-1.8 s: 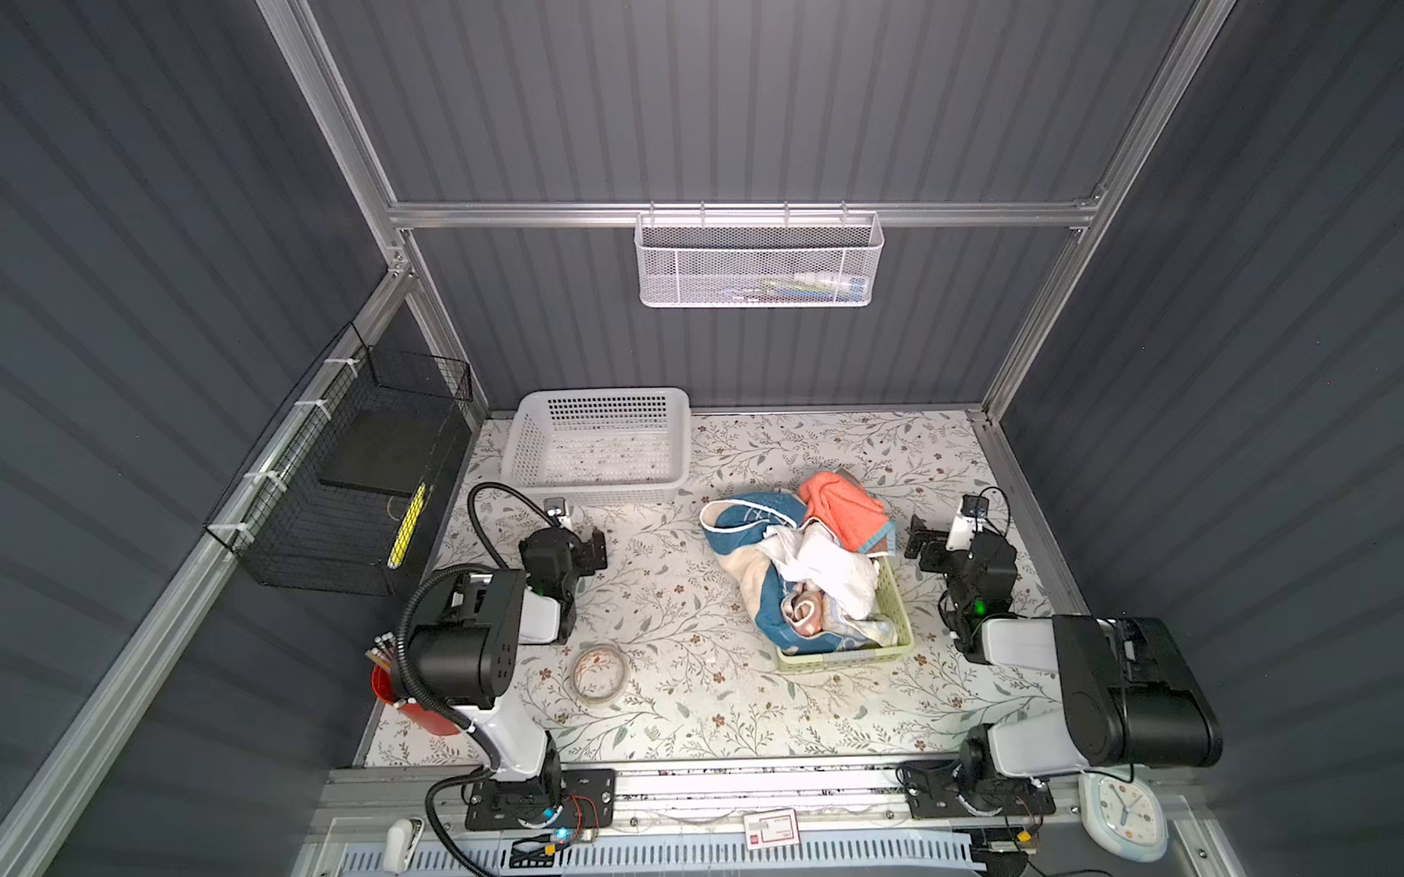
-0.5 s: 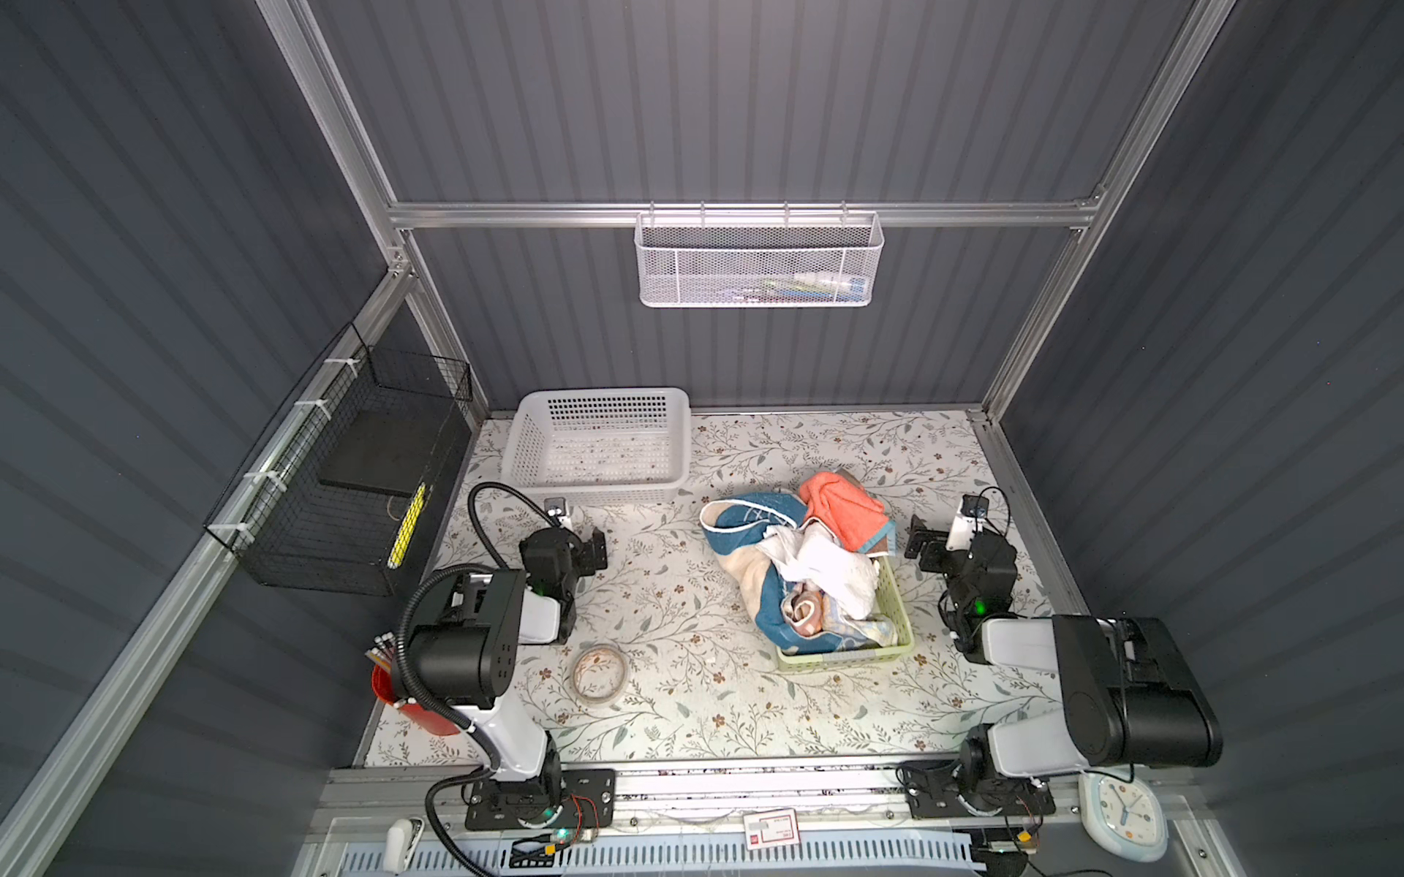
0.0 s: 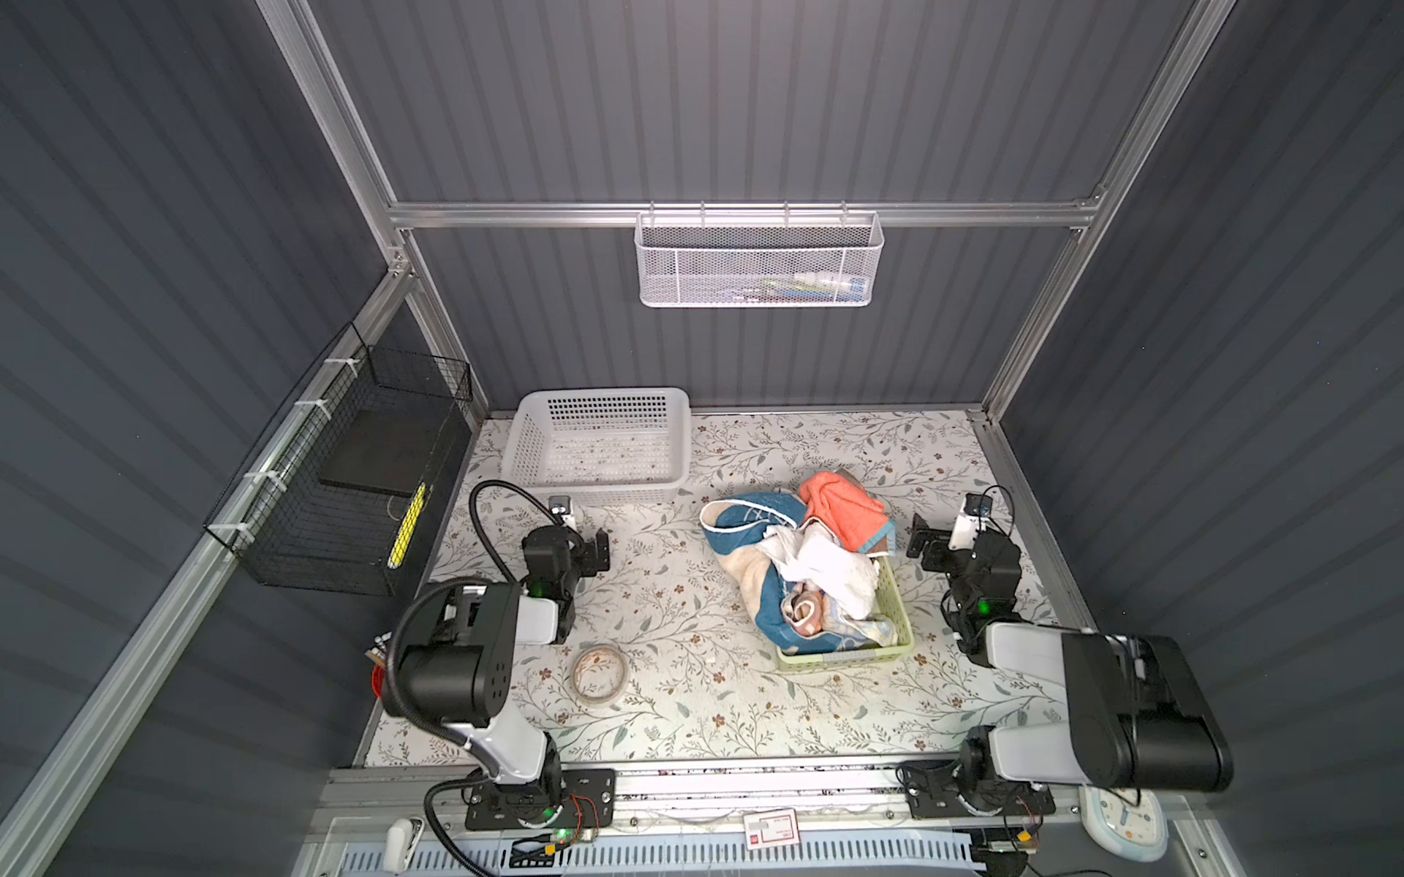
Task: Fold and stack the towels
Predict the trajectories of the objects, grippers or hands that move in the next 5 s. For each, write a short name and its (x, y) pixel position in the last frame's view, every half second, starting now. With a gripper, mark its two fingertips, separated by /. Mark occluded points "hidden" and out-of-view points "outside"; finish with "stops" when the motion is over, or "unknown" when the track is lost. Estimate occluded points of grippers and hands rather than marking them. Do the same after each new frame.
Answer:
blue and cream Doraemon towel: (768, 566) (768, 566) (770, 564) (834, 493) (864, 492) (877, 491) (882, 481) (888, 438) (867, 428) (818, 506) (796, 601)
green plastic basket: (834, 596) (834, 596) (840, 590) (864, 482) (884, 479) stops
orange towel: (845, 509) (845, 509) (840, 500) (834, 419) (841, 419) (845, 419) (844, 420) (842, 421) (842, 421) hidden (847, 425)
white towel: (827, 568) (827, 568) (829, 560) (867, 458) (883, 457) (893, 456) (899, 459) (908, 467) stops
robot's left gripper: (546, 529)/(597, 528) (571, 488)/(613, 485) (667, 536)/(693, 537) (687, 517)/(712, 518) (714, 499)/(738, 500) (732, 496)/(762, 501) (715, 531)/(748, 535) (719, 528)/(750, 533) (715, 523)/(746, 528) (688, 506)/(725, 509) (688, 558)/(722, 557)
robot's right gripper: (915, 517)/(968, 521) (845, 497)/(889, 497) (819, 612)/(841, 615) (886, 484)/(907, 492) (916, 446)/(953, 457) (835, 491)/(883, 489) (853, 505)/(854, 505) (901, 351)/(902, 351) (918, 271)/(919, 270) (845, 451)/(858, 446) (839, 552)/(867, 552)

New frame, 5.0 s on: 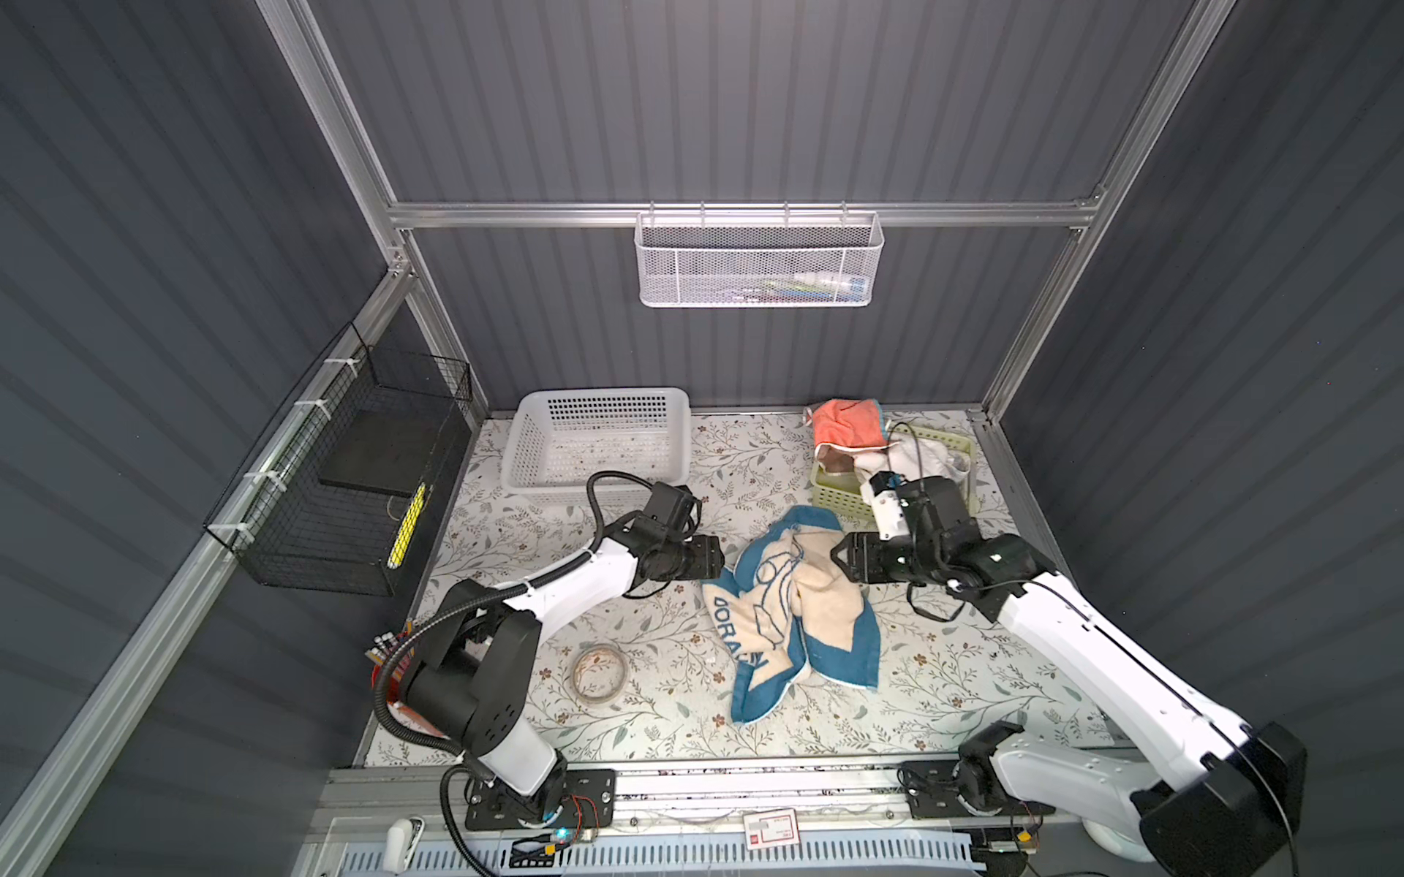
blue and cream Doraemon towel: (794, 607) (794, 607) (764, 602) (757, 603) (753, 605) (738, 599) (750, 629) (750, 629) (750, 629) (750, 629) (782, 573)
robot's left gripper: (689, 560)/(723, 559) (714, 568)/(718, 567) (672, 532)/(673, 532) (686, 530)/(719, 529) (775, 521)/(804, 535) (759, 496)/(760, 496) (660, 604)/(690, 610) (712, 525)/(740, 536) (774, 537)/(801, 562) (788, 550)/(795, 557) (781, 516)/(782, 516)
robot's right gripper: (832, 555)/(861, 555) (735, 677)/(764, 662) (743, 640)/(769, 623) (842, 627)/(881, 634) (844, 643)/(876, 651) (844, 565)/(845, 565) (839, 649)/(871, 651) (846, 678)/(883, 691) (845, 712)/(889, 720) (853, 721)/(867, 724) (867, 635)/(867, 635)

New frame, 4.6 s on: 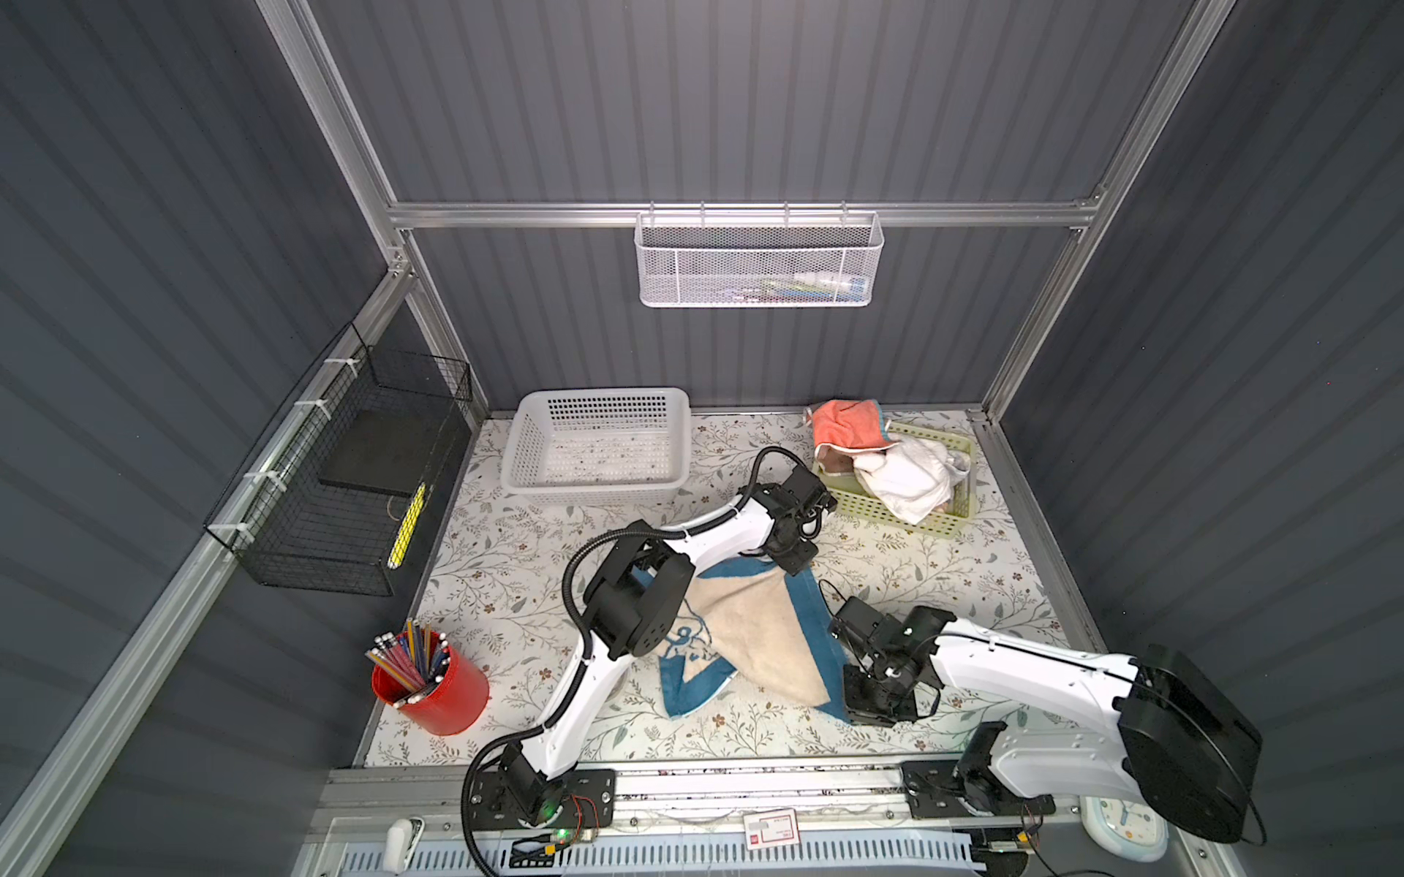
blue and cream Doraemon towel: (750, 629) (787, 564) (824, 499) (805, 496) (752, 610) (768, 579) (786, 543) (799, 462) (829, 424) (806, 443) (781, 494)
green plastic basket: (893, 478) hidden hidden (893, 478) (893, 478) (910, 474) (938, 465) stops
orange towel: (847, 425) hidden hidden (847, 425) (847, 425) (862, 421) (883, 421) (886, 421) hidden hidden (886, 421)
white towel: (915, 476) hidden hidden (915, 476) (915, 476) (932, 471) (951, 465) stops
robot's left gripper: (791, 552)/(794, 555) (779, 494)/(780, 495) (759, 329)/(760, 329) (751, 364)/(751, 365) (733, 520)/(734, 520) (761, 517)/(761, 517) (764, 477)/(765, 477) (723, 351)/(723, 351) (669, 296)/(669, 296) (695, 277)/(697, 278) (686, 324)/(687, 324)
robot's right gripper: (854, 720)/(861, 721) (872, 609)/(873, 609) (959, 372)/(960, 372) (912, 421)/(913, 420) (764, 500)/(765, 500) (824, 485)/(825, 484) (855, 462)/(856, 462) (911, 355)/(913, 354) (1051, 252)/(1054, 251) (1019, 226)/(1022, 225) (873, 313)/(873, 312)

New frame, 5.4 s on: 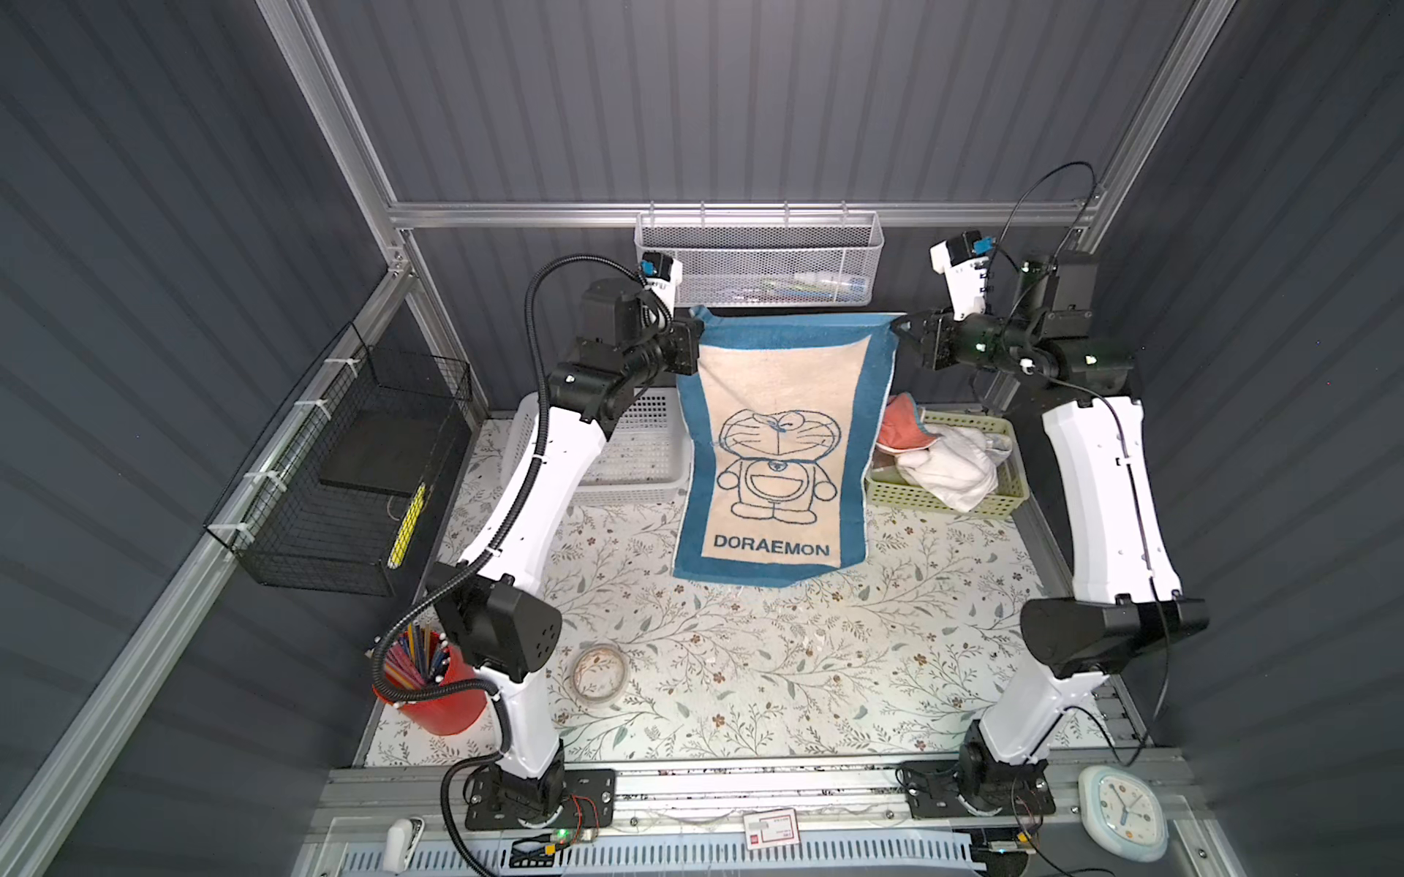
blue and cream Doraemon towel: (779, 449) (861, 412) (843, 448) (784, 503) (768, 555) (768, 586) (772, 618) (773, 632) (772, 630) (771, 602) (770, 573)
robot's left gripper: (698, 325)/(698, 325) (715, 255)/(716, 255) (699, 249)/(700, 250) (680, 292)/(681, 292) (687, 419)/(687, 419) (704, 536)/(705, 536) (699, 617)/(700, 617) (711, 567)/(712, 568) (711, 494)/(711, 494) (672, 473)/(673, 473) (679, 390)/(680, 390)
robot's right gripper: (892, 324)/(893, 324) (1078, 284)/(1079, 284) (1053, 249)/(1055, 249) (890, 292)/(890, 292) (844, 419)/(845, 419) (839, 555)/(839, 555) (846, 645)/(847, 645) (853, 595)/(854, 595) (830, 539)/(831, 539) (815, 503)/(816, 503) (832, 379)/(832, 379)

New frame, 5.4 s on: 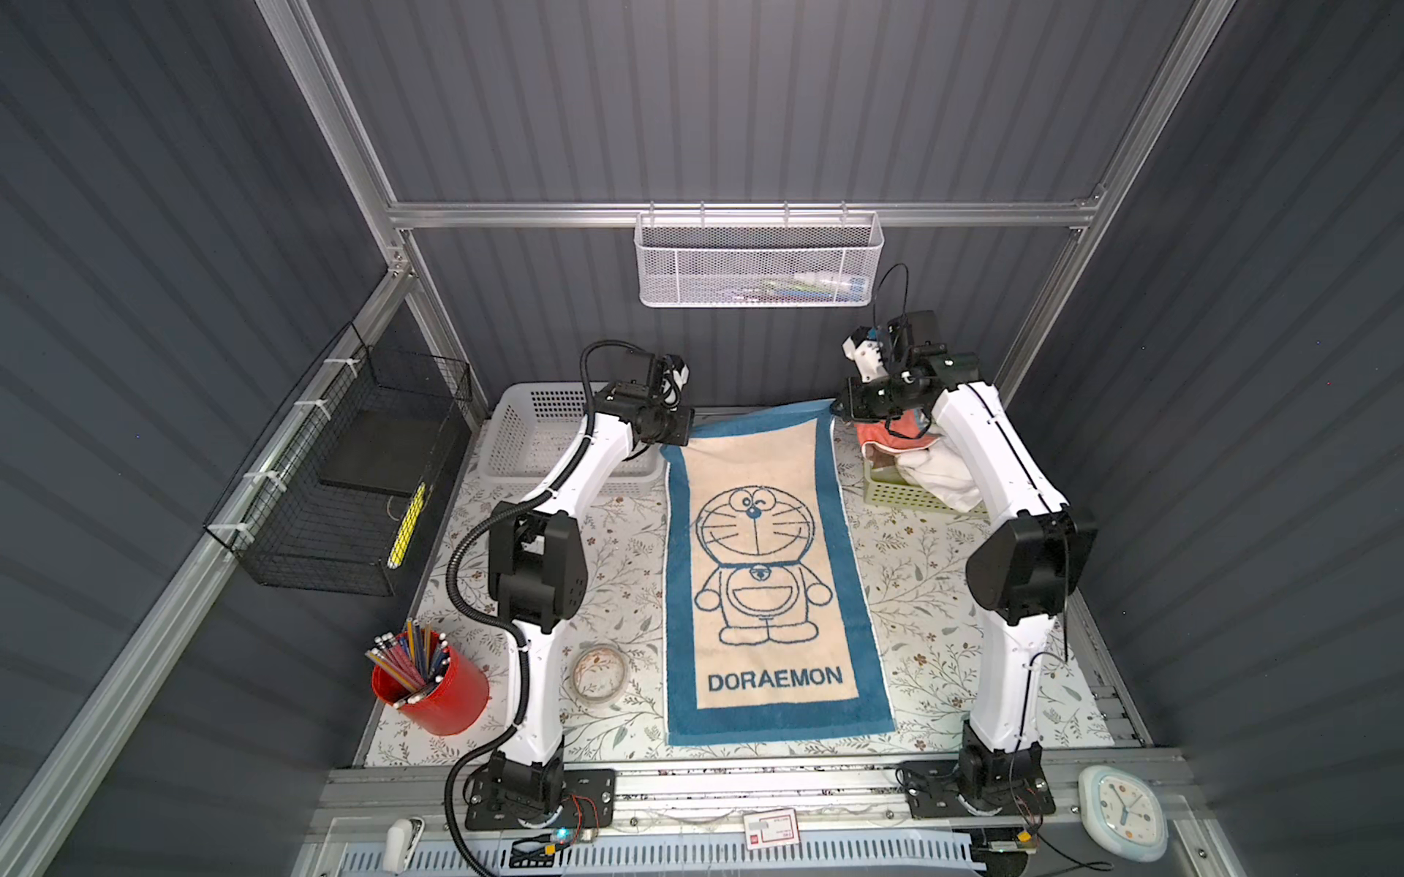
blue and cream Doraemon towel: (770, 581) (772, 619) stops
robot's left gripper: (680, 422)/(681, 422) (681, 536)/(682, 536) (652, 560)/(672, 560) (686, 543)/(697, 544) (695, 510)/(705, 511) (685, 546)/(701, 548) (680, 596)/(697, 601) (685, 635)/(702, 641) (636, 612)/(667, 610) (635, 630)/(666, 627) (651, 634)/(657, 634)
robot's right gripper: (831, 410)/(832, 410) (856, 553)/(857, 553) (845, 578)/(866, 582) (800, 569)/(818, 571) (802, 519)/(820, 521) (786, 565)/(804, 565) (755, 572)/(770, 572) (766, 582)/(785, 581) (814, 622)/(837, 623) (830, 649)/(855, 654) (836, 645)/(839, 645)

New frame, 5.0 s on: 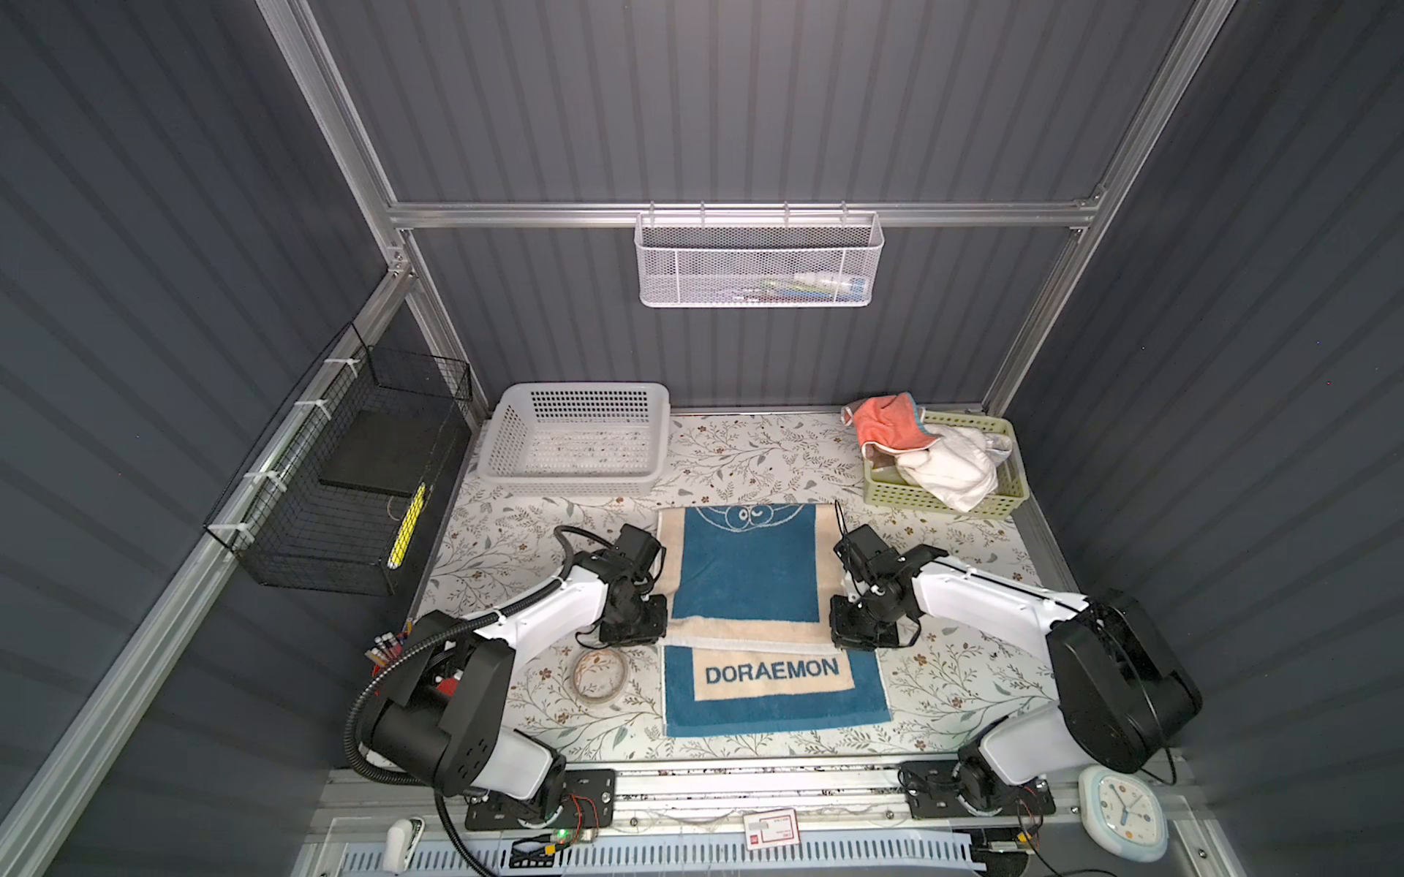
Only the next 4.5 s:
blue and cream Doraemon towel: (770, 623) (770, 623) (771, 620) (770, 587) (766, 562) (763, 562) (763, 573) stops
robot's left gripper: (651, 634)/(656, 634) (666, 596)/(667, 596) (681, 654)/(682, 654) (706, 587)/(707, 587) (697, 556)/(698, 556) (691, 512)/(692, 512) (678, 609)/(679, 608) (674, 593)/(674, 593) (676, 497)/(677, 497) (676, 626)/(677, 626)
robot's right gripper: (836, 645)/(839, 645) (844, 600)/(845, 600) (850, 653)/(851, 653) (827, 618)/(827, 618) (826, 584)/(827, 584) (845, 542)/(845, 542) (840, 624)/(841, 624) (838, 607)/(838, 607) (867, 507)/(867, 507) (861, 634)/(861, 634)

